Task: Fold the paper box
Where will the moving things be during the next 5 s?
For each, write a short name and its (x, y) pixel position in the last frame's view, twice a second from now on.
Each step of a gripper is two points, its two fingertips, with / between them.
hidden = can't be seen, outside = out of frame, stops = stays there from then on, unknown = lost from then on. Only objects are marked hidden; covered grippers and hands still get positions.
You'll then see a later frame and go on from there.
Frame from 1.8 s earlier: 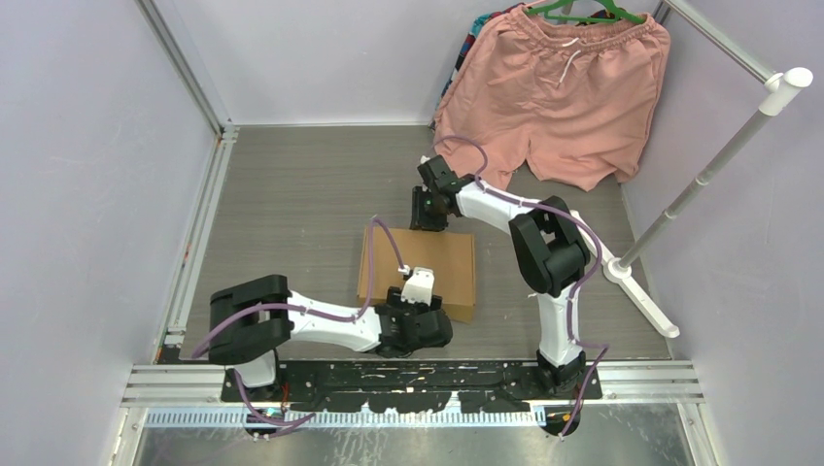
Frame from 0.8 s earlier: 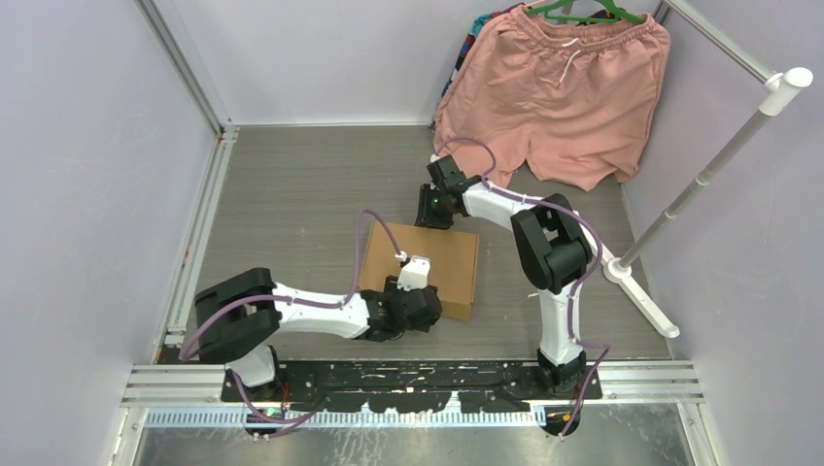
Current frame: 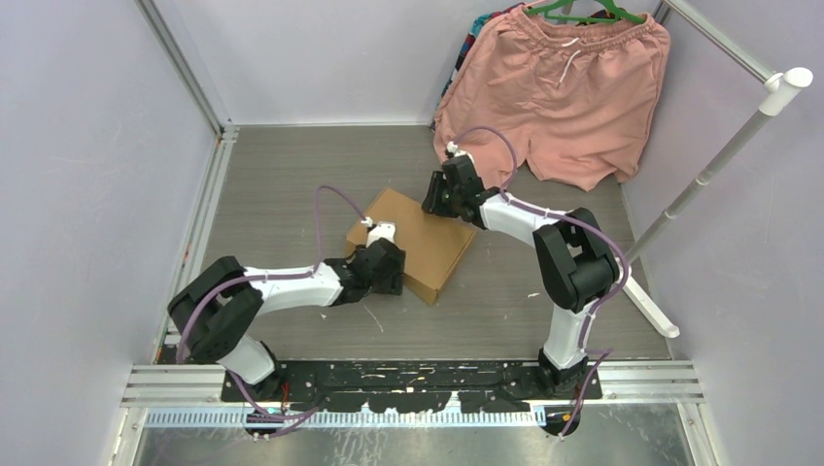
brown cardboard box: (413, 245) (399, 268) (399, 268) (398, 264) (394, 258) (389, 250) (384, 245) (384, 245) (397, 252) stops
robot's left gripper: (374, 275)/(398, 278) (327, 269)/(353, 267) (310, 273)/(327, 269) (316, 259)/(327, 256) (323, 240)/(332, 236) (335, 227)/(344, 224) (346, 216)/(353, 212) (332, 225)/(348, 221) (303, 262)/(328, 256) (309, 277)/(331, 272) (323, 280)/(340, 277)
robot's right gripper: (423, 211)/(434, 212) (422, 240)/(434, 242) (423, 236)/(439, 237) (421, 234)/(436, 234) (419, 234)/(432, 234) (416, 234)/(429, 233) (418, 235)/(431, 234) (419, 233)/(435, 234) (436, 248)/(465, 251) (460, 269)/(479, 272) (439, 292)/(458, 295)

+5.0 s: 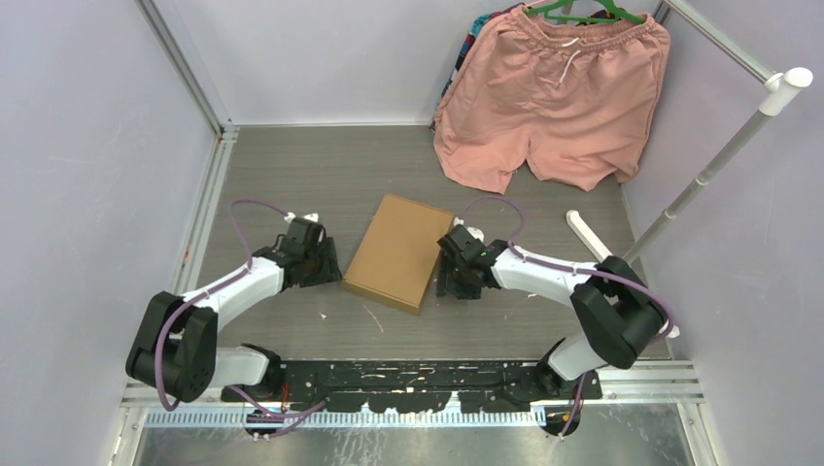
brown cardboard box: (398, 252) (397, 248) (399, 245) (405, 242) (408, 243) (407, 244) (396, 259) (389, 268) (387, 270) (384, 271) (380, 272)
robot's left gripper: (322, 279)/(339, 275) (331, 282)/(346, 279) (335, 278)/(349, 274) (348, 272)/(360, 266) (357, 279)/(367, 272) (358, 285)/(367, 277) (360, 308)/(372, 301) (367, 314)/(367, 314) (374, 327)/(374, 326) stops
robot's right gripper: (440, 293)/(460, 295) (432, 285)/(450, 288) (433, 285)/(451, 288) (440, 281)/(459, 284) (444, 281)/(463, 284) (444, 280)/(462, 284) (450, 269)/(469, 275) (445, 269)/(464, 274) (441, 269)/(458, 274) (437, 270)/(454, 276) (433, 271)/(450, 277)

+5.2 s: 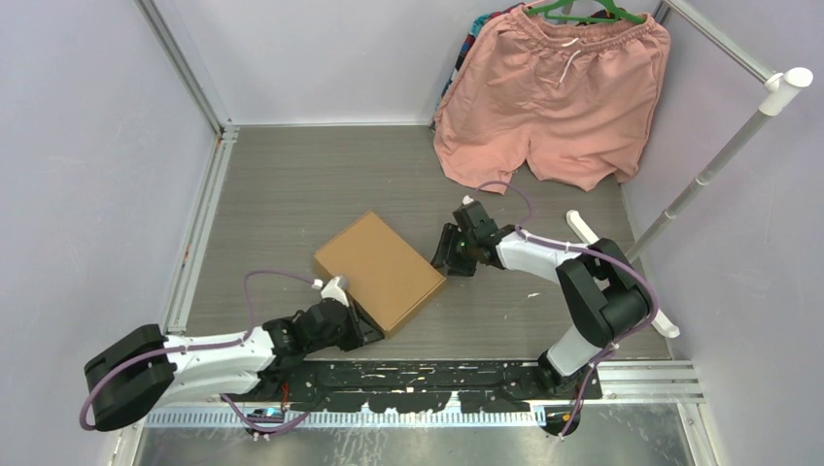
brown cardboard box: (379, 273) (363, 281) (371, 274) (392, 274) stops
robot's left gripper: (379, 333)/(380, 333) (377, 338)/(378, 338) (361, 336)/(363, 335) (366, 331)/(367, 331) (367, 327)/(369, 326) (361, 315)/(363, 315) (355, 320)/(357, 320) (338, 314)/(342, 312) (343, 250)/(343, 250) (348, 251)/(348, 251) (347, 233)/(347, 233)
robot's right gripper: (431, 267)/(447, 272) (416, 264)/(432, 269) (422, 274)/(440, 279) (441, 289)/(456, 293) (447, 299)/(460, 302) (445, 308)/(459, 310) (443, 299)/(463, 304) (446, 273)/(467, 279) (441, 235)/(460, 241) (439, 233)/(455, 238) (438, 229)/(453, 234)

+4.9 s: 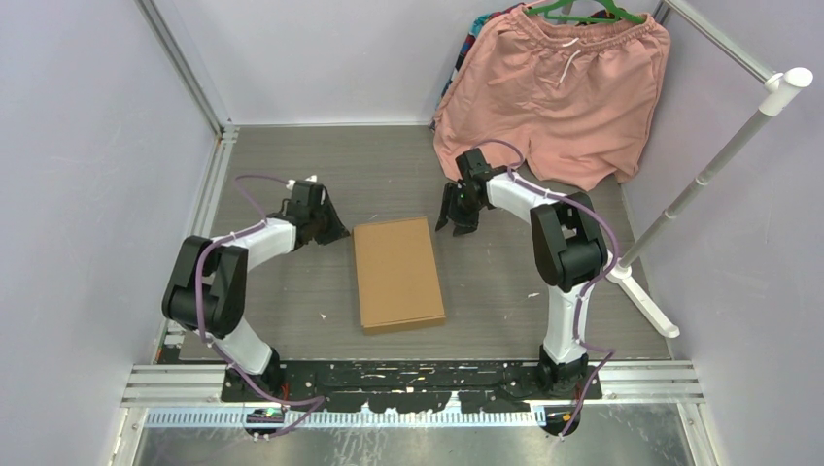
brown cardboard box: (398, 275) (398, 275) (394, 273) (389, 270) (387, 271) stops
robot's left gripper: (346, 233)/(347, 233) (347, 237)/(347, 237) (348, 233)/(349, 233) (349, 230)/(349, 230) (349, 228)/(350, 228) (326, 232)/(331, 229) (328, 197)/(334, 193) (344, 206)/(350, 202) (353, 206)/(359, 203) (357, 195)/(362, 192) (366, 197)/(370, 195)
robot's right gripper: (438, 229)/(454, 233) (436, 230)/(451, 234) (430, 228)/(445, 233) (426, 228)/(441, 231) (423, 228)/(439, 231) (437, 234)/(461, 237) (450, 277)/(479, 276) (425, 316)/(452, 313) (420, 322)/(446, 319) (416, 332)/(443, 327) (403, 322)/(430, 317)

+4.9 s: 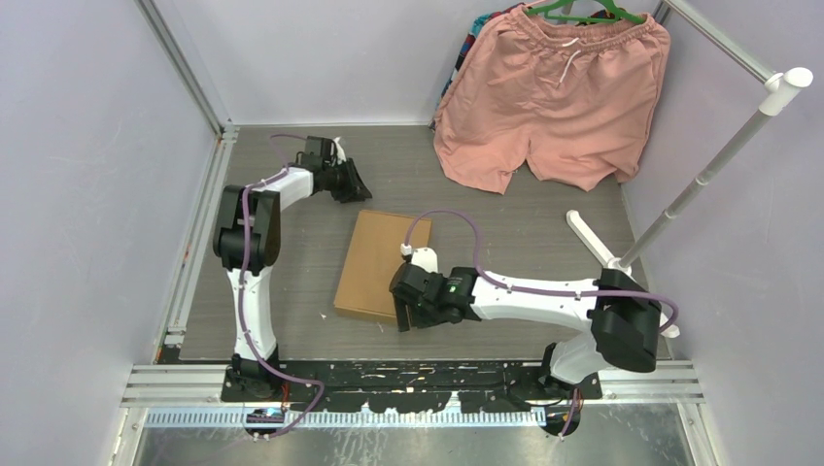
brown cardboard box: (384, 268) (379, 260) (379, 258) (399, 245) (406, 248) stops
robot's left gripper: (365, 197)/(370, 195) (367, 202)/(372, 199) (356, 211)/(360, 209) (343, 236)/(347, 233) (344, 245)/(349, 243) (345, 241)/(350, 239) (344, 228)/(353, 224) (293, 215)/(327, 206) (266, 242)/(302, 232) (256, 250)/(293, 240) (267, 238)/(302, 233)
robot's right gripper: (402, 322)/(428, 317) (416, 311)/(443, 307) (442, 279)/(468, 281) (453, 218)/(476, 225) (468, 225)/(494, 232) (472, 233)/(498, 240) (474, 229)/(503, 237) (487, 211)/(524, 220) (510, 225)/(546, 237) (527, 235)/(564, 244) (529, 228)/(565, 238)

